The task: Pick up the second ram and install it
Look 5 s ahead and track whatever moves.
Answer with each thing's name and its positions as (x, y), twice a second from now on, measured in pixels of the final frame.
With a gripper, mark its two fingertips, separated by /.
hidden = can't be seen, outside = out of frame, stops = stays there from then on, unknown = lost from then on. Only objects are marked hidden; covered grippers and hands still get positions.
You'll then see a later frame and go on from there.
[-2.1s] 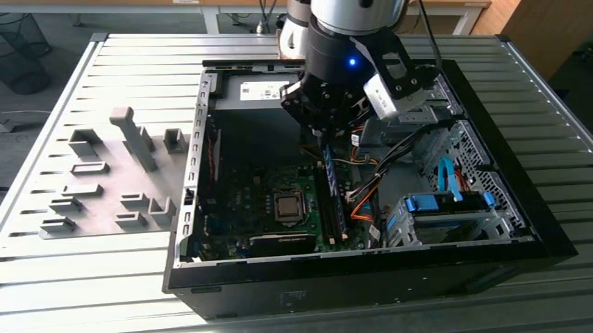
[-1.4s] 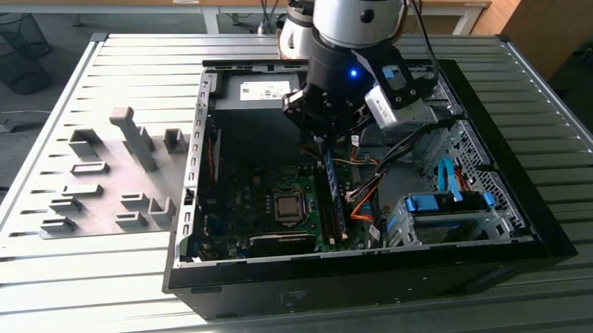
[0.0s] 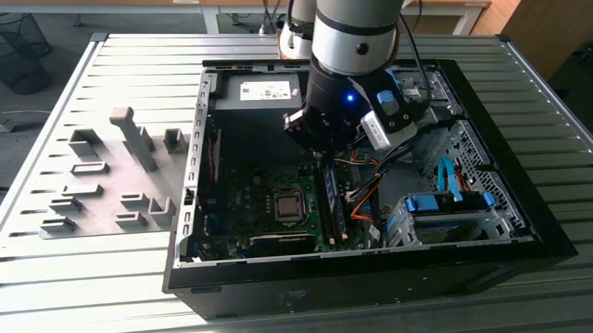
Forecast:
blue RAM stick: (328, 178) (327, 180) (327, 183) (326, 185) (326, 187) (326, 189) (326, 190) (326, 191) (326, 192) stops
gripper: (326, 173)/(324, 173) (326, 176)/(323, 176) (325, 179)/(323, 180) (325, 181)/(322, 182) (326, 182)/(324, 182) (327, 185)/(324, 185) (326, 188)/(324, 188) (326, 190)/(324, 190) stops

